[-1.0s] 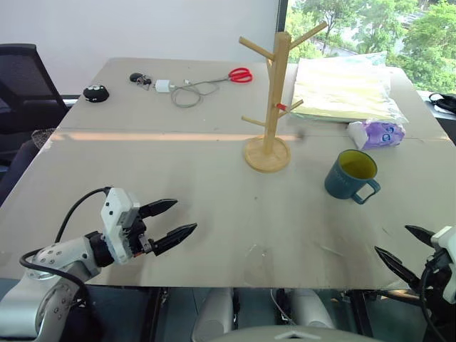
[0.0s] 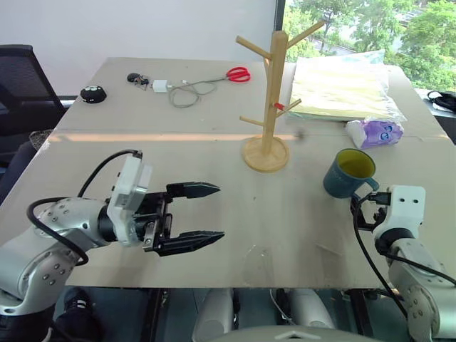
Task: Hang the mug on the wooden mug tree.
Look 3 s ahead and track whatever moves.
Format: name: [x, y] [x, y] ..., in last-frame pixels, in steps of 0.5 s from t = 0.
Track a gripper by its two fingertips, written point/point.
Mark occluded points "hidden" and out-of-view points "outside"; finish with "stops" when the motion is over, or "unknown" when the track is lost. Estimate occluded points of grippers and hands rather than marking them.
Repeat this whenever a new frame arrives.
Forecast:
teal mug with yellow-green interior: [351, 176] [352, 174] [345, 174] [310, 150] [274, 130] [268, 132] [270, 135]
left gripper: [220, 189]/[224, 234] [218, 195]/[223, 240] [210, 185]/[220, 226] [190, 176]/[202, 216] [170, 178]/[182, 217] [175, 178]/[188, 213] [180, 175]/[196, 206]
right gripper: [373, 190]/[356, 199] [373, 180]/[366, 187] [369, 169]/[363, 178] [333, 134]/[329, 145] [294, 104]/[293, 116] [302, 112]/[295, 127] [321, 122]/[306, 141]

